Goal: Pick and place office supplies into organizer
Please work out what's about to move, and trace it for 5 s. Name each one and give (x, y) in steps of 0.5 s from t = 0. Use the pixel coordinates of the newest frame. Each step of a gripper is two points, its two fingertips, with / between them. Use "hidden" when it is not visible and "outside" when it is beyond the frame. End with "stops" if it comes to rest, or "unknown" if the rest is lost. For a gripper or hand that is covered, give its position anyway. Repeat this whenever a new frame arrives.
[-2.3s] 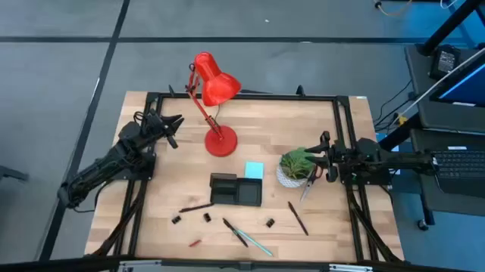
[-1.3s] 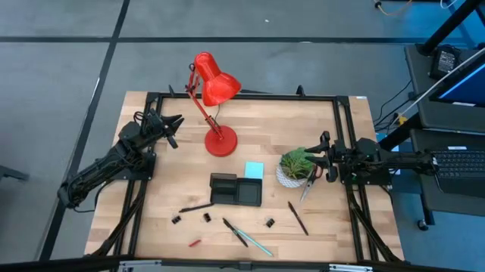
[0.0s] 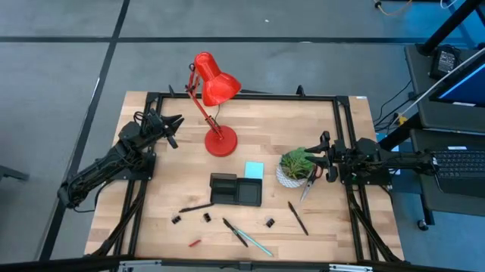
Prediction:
robot's left gripper: (182, 116)/(184, 119) (182, 116)/(184, 119) (182, 116)/(184, 119) (182, 115)/(184, 118) (187, 123)/(189, 130) (189, 141)/(188, 151) (201, 154)/(200, 164) (192, 177)/(193, 187) (186, 200)/(188, 208) (183, 204)/(185, 213) (184, 203)/(186, 213)

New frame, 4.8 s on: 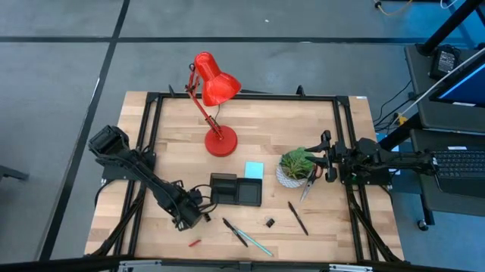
black pen: (196, 208) (196, 208) (196, 208) (196, 208) (196, 206) (197, 196) (196, 180) (200, 166) (212, 162) (223, 165) hidden
robot's left gripper: (184, 203)/(186, 213) (187, 205)/(189, 216) (185, 208)/(187, 217) (186, 208)/(187, 213) (187, 209)/(187, 210) (182, 199)/(182, 199) (188, 178)/(188, 178) (192, 163)/(192, 163) (203, 153)/(203, 153) (212, 154)/(212, 154) (215, 158)/(215, 158)

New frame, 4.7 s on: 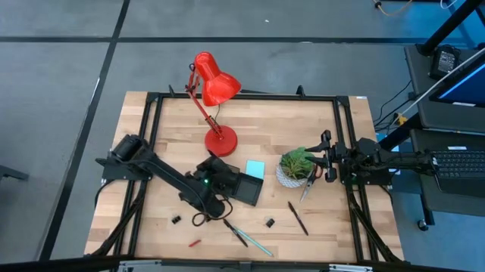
black binder clip: (207, 218) hidden hidden hidden hidden (207, 218) (207, 218) (207, 218) (209, 212) (212, 199) hidden
robot's left gripper: (214, 156)/(214, 156) (215, 159)/(214, 159) (215, 160)/(213, 161) (212, 182)/(211, 186) (206, 209)/(205, 212) (205, 218)/(203, 221) (205, 217)/(203, 221) (205, 217)/(203, 219) (205, 216)/(205, 216) (212, 193)/(212, 193) (216, 184)/(216, 184)

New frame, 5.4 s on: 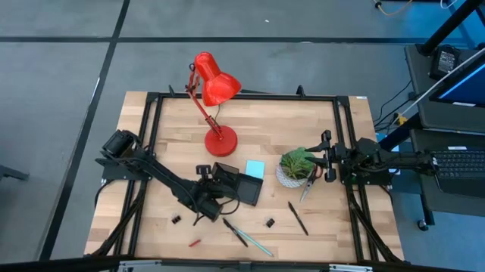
black binder clip: (176, 220) hidden hidden hidden hidden hidden hidden hidden (208, 189) (213, 186) (219, 184)
robot's left gripper: (214, 184)/(214, 184) (212, 182)/(212, 184) (197, 195)/(199, 200) (182, 204)/(185, 208) (177, 211)/(180, 214) (173, 216)/(176, 219) (174, 219)/(174, 219) (192, 208)/(192, 208) (212, 187)/(212, 187) (217, 187)/(217, 187) (215, 187)/(216, 188)

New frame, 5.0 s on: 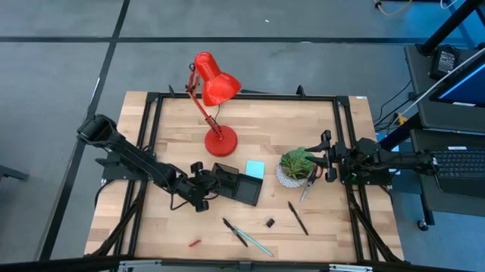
robot's left gripper: (215, 187)/(216, 188) (214, 189)/(215, 193) (219, 211)/(218, 217) (205, 226)/(206, 232) (198, 235)/(201, 240) (197, 237)/(200, 242) (196, 237)/(199, 242) (197, 241)/(198, 243) (201, 215)/(201, 215) (217, 187)/(217, 187) (221, 186)/(221, 187)

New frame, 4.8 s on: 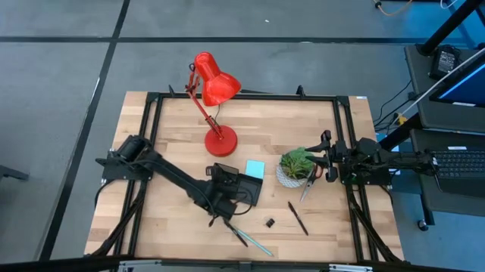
robot's left gripper: (220, 185)/(220, 186) (221, 186)/(221, 188) (218, 183)/(218, 187) (226, 201)/(225, 206) (233, 223)/(233, 228) (230, 226)/(229, 231) (224, 225)/(221, 233) (228, 219)/(224, 229) (231, 220)/(227, 229) (228, 222)/(225, 228) (226, 223)/(225, 225)

